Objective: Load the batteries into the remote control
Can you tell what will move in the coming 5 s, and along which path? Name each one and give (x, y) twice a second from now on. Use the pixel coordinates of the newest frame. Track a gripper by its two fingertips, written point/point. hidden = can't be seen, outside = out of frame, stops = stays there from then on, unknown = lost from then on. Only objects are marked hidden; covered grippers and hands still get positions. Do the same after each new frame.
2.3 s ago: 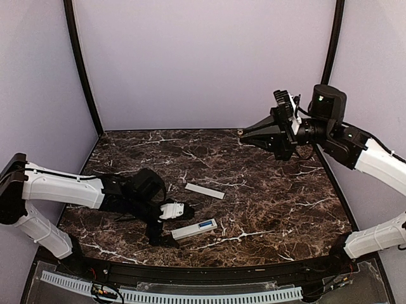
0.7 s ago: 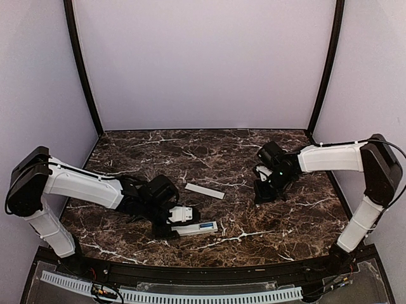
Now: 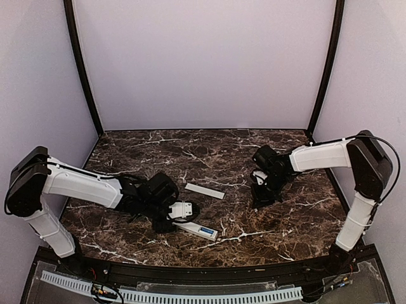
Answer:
small gold-tipped battery: (256, 208) hidden hidden hidden (223, 108) (222, 104) (222, 99) (232, 99) hidden hidden (264, 224)
robot's left gripper: (177, 211)/(178, 230) (179, 206)/(180, 226) (179, 200)/(181, 222) (177, 193)/(180, 215) (169, 154)/(180, 177) (183, 146)/(190, 172) (185, 147)/(192, 173) (176, 140)/(186, 164) (151, 136)/(166, 157) (145, 138)/(161, 160) (145, 138)/(160, 161)
robot's right gripper: (254, 207)/(257, 207) (252, 208)/(256, 208) (254, 212)/(257, 211) (255, 211)/(256, 211) (228, 124)/(228, 123) (218, 112)/(218, 111) (222, 98)/(222, 98) (231, 106)/(231, 106) (272, 212)/(272, 212) (268, 227)/(269, 227) (258, 223)/(266, 223)

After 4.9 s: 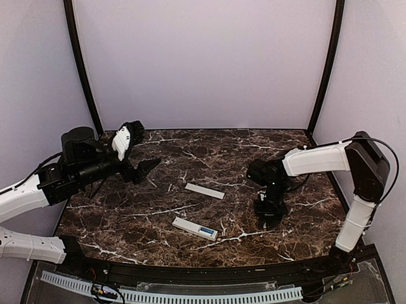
robot's right gripper: (260, 228)/(267, 228) (237, 179)/(242, 172) (266, 227)/(255, 220) (269, 228)/(257, 224) (270, 224)/(261, 221) (266, 224)/(262, 223) (259, 230)/(258, 230) (248, 230)/(248, 230) (247, 233)/(248, 229) (245, 230)/(245, 229) (231, 226)/(231, 225)

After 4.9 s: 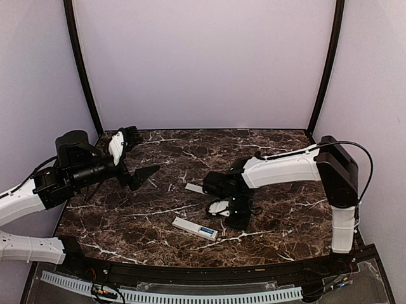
white remote control: (195, 229) (195, 229) (195, 229) (195, 229) (195, 229) (196, 228) (197, 227) (197, 227) (197, 227) (202, 223) (207, 220)
small gold-tipped battery: hidden hidden hidden hidden hidden hidden hidden (208, 231) (208, 230) (213, 225) (218, 220)
robot's left gripper: (144, 140)/(159, 167) (149, 146)/(164, 173) (150, 147)/(165, 174) (150, 147)/(166, 174) (150, 148)/(166, 175) (150, 148)/(166, 175) (150, 148)/(166, 175) (160, 160)/(170, 190) (179, 212)/(173, 238) (184, 215)/(180, 232) (190, 220)/(190, 229)
robot's right gripper: (239, 228)/(239, 228) (193, 213)/(193, 213) (195, 226)/(195, 225) (200, 229)/(200, 228) (203, 233)/(203, 232) (205, 234)/(206, 231) (203, 229)/(204, 227) (207, 212)/(210, 209) (235, 168)/(255, 161) (231, 188)/(251, 184) (232, 200)/(253, 199)

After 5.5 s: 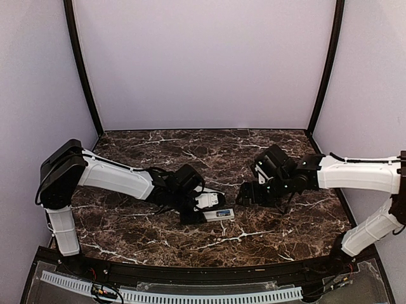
robot's left gripper: (204, 212)/(205, 222) (193, 211)/(195, 230) (193, 215)/(195, 228) (193, 215)/(195, 228) (193, 215)/(194, 228) (193, 215)/(194, 227) (192, 214)/(194, 227) (181, 177)/(190, 194) (146, 143)/(165, 155) (139, 144)/(159, 151) (143, 148)/(162, 156)
robot's right gripper: (237, 202)/(258, 203) (227, 212)/(247, 213) (218, 211)/(237, 212) (216, 212)/(234, 211) (217, 214)/(233, 213) (219, 213)/(233, 211) (221, 201)/(234, 199) (222, 210)/(222, 210) (210, 196)/(218, 195) (197, 192)/(209, 182) (198, 192)/(208, 183)

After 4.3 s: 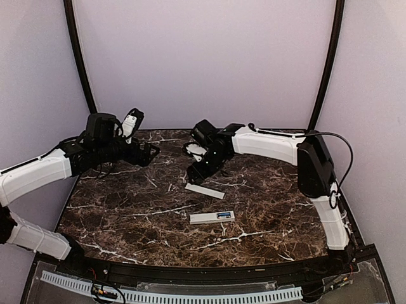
flat white battery cover: (205, 191) (205, 191) (205, 191) (208, 195) (216, 201) (219, 202) (219, 202) (219, 202) (219, 202) (219, 204) (214, 191)
robot's left gripper: (138, 142)/(159, 150) (143, 148)/(162, 156) (143, 149)/(162, 156) (143, 149)/(162, 156) (144, 149)/(162, 157) stops
robot's right gripper: (192, 182)/(206, 173) (198, 193)/(209, 182) (199, 193)/(206, 185) (205, 198)/(208, 194) (218, 206)/(221, 200) (207, 191)/(210, 187) (203, 195)/(206, 193) (202, 195)/(204, 194) (201, 196)/(203, 195) (202, 195)/(202, 195) (200, 177)/(200, 177)

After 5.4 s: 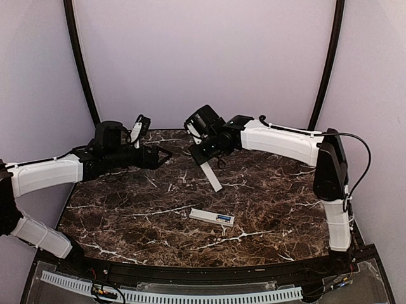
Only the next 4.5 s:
flat white battery cover: (209, 173) (198, 153) (190, 149) (184, 147) (176, 140) (177, 149) (177, 150) (184, 140) (198, 122) (195, 118)
robot's left gripper: (156, 152)/(172, 155) (176, 152)/(191, 154) (184, 146)/(191, 147) (188, 143)/(188, 143) (181, 139)/(181, 140) (182, 150)/(182, 151) (182, 152)/(182, 152) (174, 135)/(185, 156) (176, 125)/(196, 144) (179, 142)/(197, 170)
robot's right gripper: (198, 154)/(198, 154) (188, 124)/(188, 124) (182, 123)/(182, 123) (175, 123)/(175, 123) (192, 102)/(203, 89) (172, 139)/(174, 129) (168, 142)/(169, 140) (175, 126)/(175, 126) (203, 109)/(203, 109) (200, 102)/(200, 102)

